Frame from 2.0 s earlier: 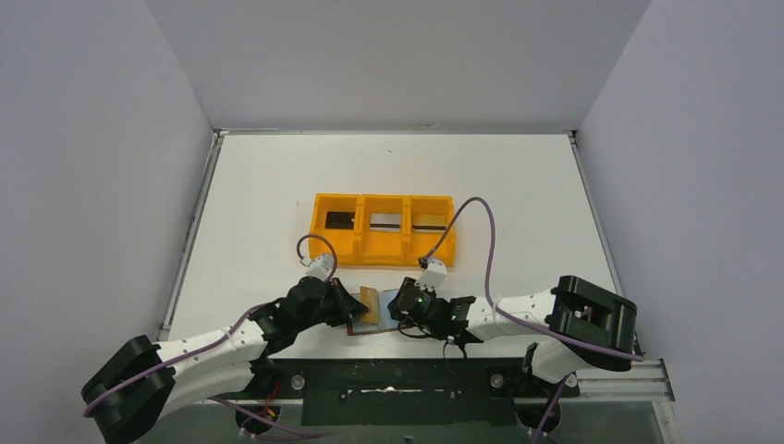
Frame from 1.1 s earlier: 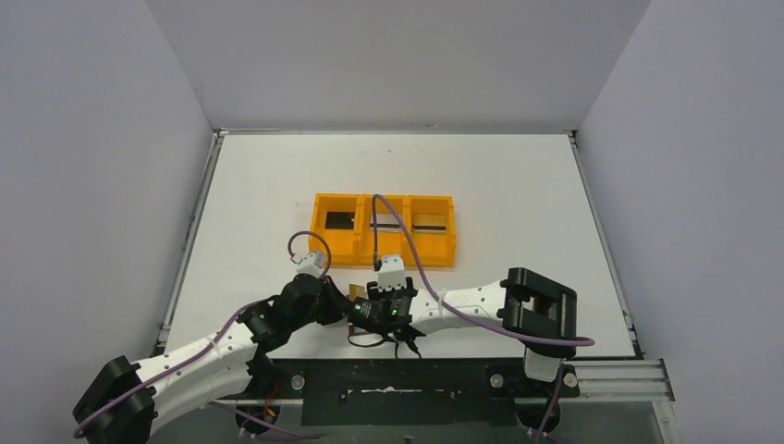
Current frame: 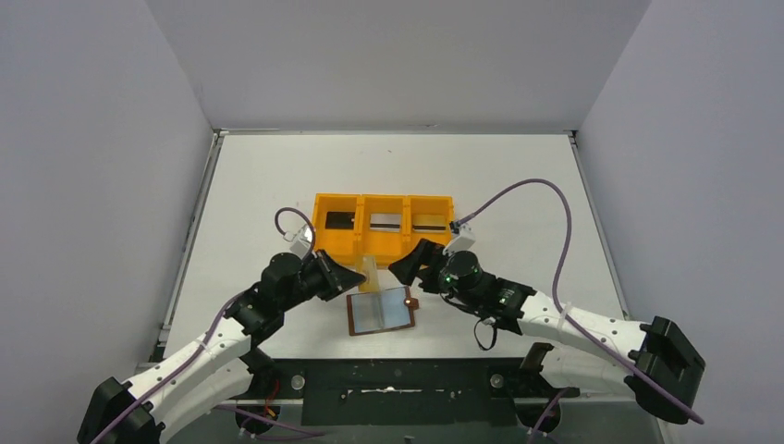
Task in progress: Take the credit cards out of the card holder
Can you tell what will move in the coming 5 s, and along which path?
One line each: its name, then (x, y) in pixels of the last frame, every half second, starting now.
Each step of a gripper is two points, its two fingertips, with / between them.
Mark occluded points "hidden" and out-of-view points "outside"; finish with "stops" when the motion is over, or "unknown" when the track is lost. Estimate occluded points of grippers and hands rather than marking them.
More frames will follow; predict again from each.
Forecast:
gold credit card: (369, 274) (371, 260) (373, 251) (373, 254) (373, 253) (370, 252) (384, 244) (413, 230) hidden hidden hidden
robot's left gripper: (365, 277)/(365, 277) (370, 264)/(370, 264) (367, 256)/(367, 256) (367, 259)/(367, 259) (364, 257)/(364, 257) (365, 257)/(365, 257) (363, 261)/(366, 255) (334, 246)/(353, 237) (287, 243)/(316, 234) (273, 248)/(305, 240) (273, 248)/(305, 240)
robot's right gripper: (391, 267)/(413, 273) (381, 259)/(392, 264) (380, 247)/(385, 250) (377, 249)/(379, 251) (375, 250)/(376, 251) (373, 250)/(373, 251) (374, 249)/(374, 249) (405, 228)/(405, 228) (430, 223)/(430, 223) (429, 234)/(429, 234) (426, 227)/(426, 227)

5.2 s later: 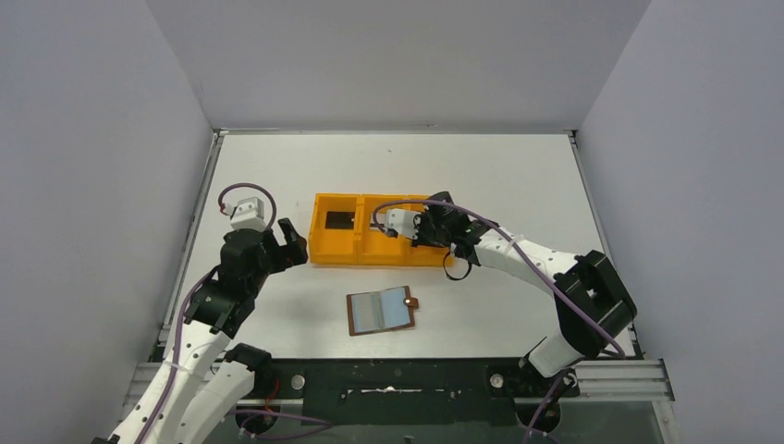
robot's right gripper: (426, 228)/(426, 228) (426, 222)/(426, 222) (427, 221)/(427, 219) (425, 229)/(427, 219) (416, 211)/(429, 201) (400, 249)/(418, 249) (380, 287)/(397, 286) (360, 302)/(371, 300) (362, 305)/(364, 305) (362, 302)/(366, 301) (360, 306)/(376, 301)

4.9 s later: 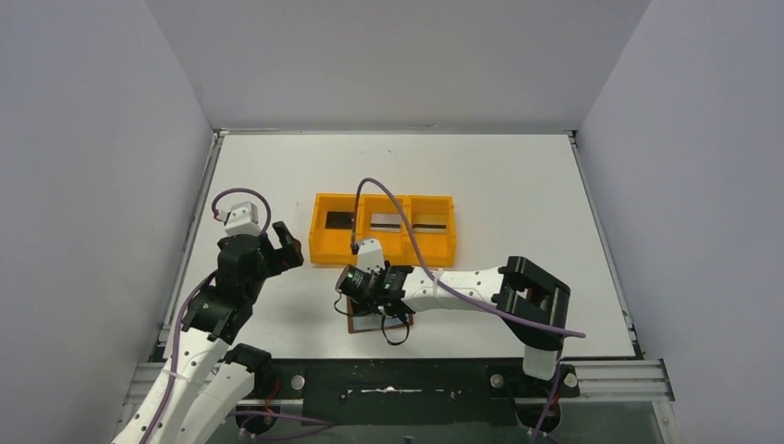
brown card holder: (380, 310) (382, 308) (384, 307) (377, 308) (389, 302) (395, 301) stops
gold credit card: hidden hidden hidden (363, 311) (374, 303) (382, 300) (383, 299) (383, 299) (383, 298) hidden hidden
robot's left gripper: (265, 251)/(298, 241) (266, 251)/(298, 241) (276, 253)/(307, 245) (323, 267)/(343, 261) (359, 285)/(373, 282) (386, 298)/(398, 296) (424, 296)/(432, 296) (376, 253)/(388, 251) (308, 269)/(322, 260) (312, 273)/(326, 263) (315, 273)/(328, 264)
robot's right gripper: (360, 302)/(376, 298) (360, 305)/(368, 303) (371, 300)/(371, 300) (372, 294)/(372, 294) (384, 289)/(384, 290) (405, 286)/(409, 288) (436, 277)/(444, 281) (414, 276)/(423, 279) (372, 297)/(387, 297) (377, 298)/(383, 298) (378, 297)/(380, 297)

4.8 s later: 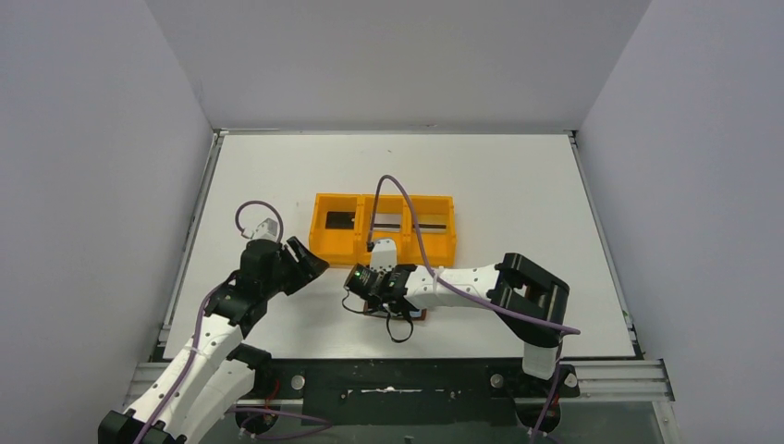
gold credit card: hidden hidden (388, 296) (387, 299) (384, 299) (384, 298) (392, 302) stops
robot's left gripper: (313, 273)/(327, 264) (324, 270)/(337, 262) (354, 276)/(365, 270) (372, 287)/(383, 281) (378, 288)/(382, 285) (378, 278)/(382, 277) (397, 293)/(404, 292) (408, 299)/(416, 298) (381, 283)/(390, 280) (384, 295)/(394, 292) (389, 304)/(400, 301)
robot's right gripper: (377, 297)/(380, 297) (379, 293)/(379, 293) (386, 294)/(386, 294) (382, 295)/(382, 295) (380, 294)/(380, 294) (394, 286)/(401, 287) (419, 296)/(420, 296) (423, 291)/(424, 291) (408, 292)/(410, 293) (409, 304)/(411, 304) (406, 303)/(407, 303)

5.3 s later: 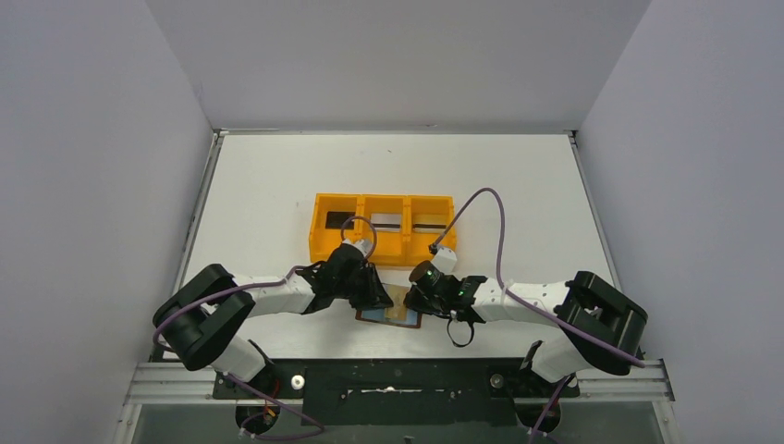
gold credit card: (396, 303) (392, 302) (375, 284) (367, 269) (367, 259) (371, 261) (371, 261) (376, 261) (411, 242) (428, 231) hidden
robot's left gripper: (391, 304)/(393, 304) (389, 300)/(389, 300) (366, 286)/(366, 286) (360, 263)/(360, 263) (362, 262)/(362, 262) (367, 264)/(367, 264) (364, 264)/(364, 264) (354, 267)/(363, 261) (317, 261)/(340, 252) (314, 266)/(339, 257) (319, 273)/(343, 263)
robot's right gripper: (406, 302)/(407, 303) (406, 303)/(407, 303) (405, 300)/(409, 301) (390, 262)/(410, 264) (381, 256)/(393, 257) (376, 259)/(379, 259) (374, 260)/(375, 260) (377, 260)/(377, 260) (408, 238)/(408, 238) (431, 234)/(431, 234) (430, 237)/(430, 237)

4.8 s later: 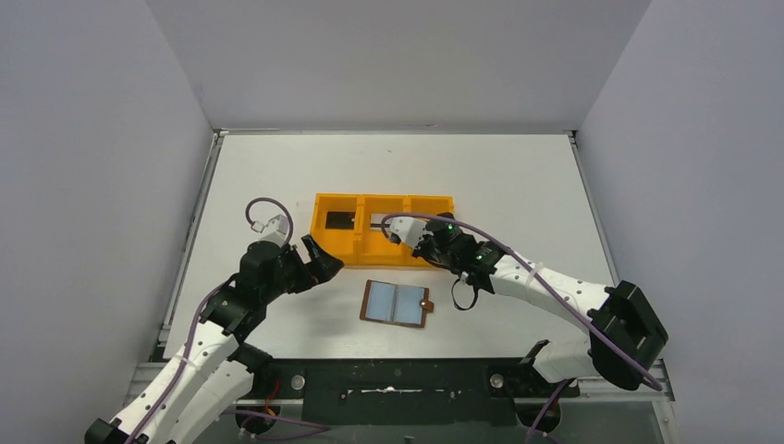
robot's left gripper: (318, 272)/(342, 262) (318, 272)/(341, 264) (317, 275)/(339, 266) (317, 275)/(339, 266) (318, 276)/(340, 267) (319, 277)/(341, 268) (331, 281)/(350, 273) (354, 286)/(366, 281) (364, 300)/(378, 296) (369, 308)/(384, 304) (390, 309)/(390, 309)
robot's right gripper: (431, 237)/(431, 237) (427, 231)/(427, 231) (428, 221)/(428, 221) (428, 216)/(428, 215) (431, 225)/(432, 218) (430, 223)/(434, 211) (424, 200)/(443, 188) (405, 290)/(418, 292) (410, 299)/(423, 302) stops

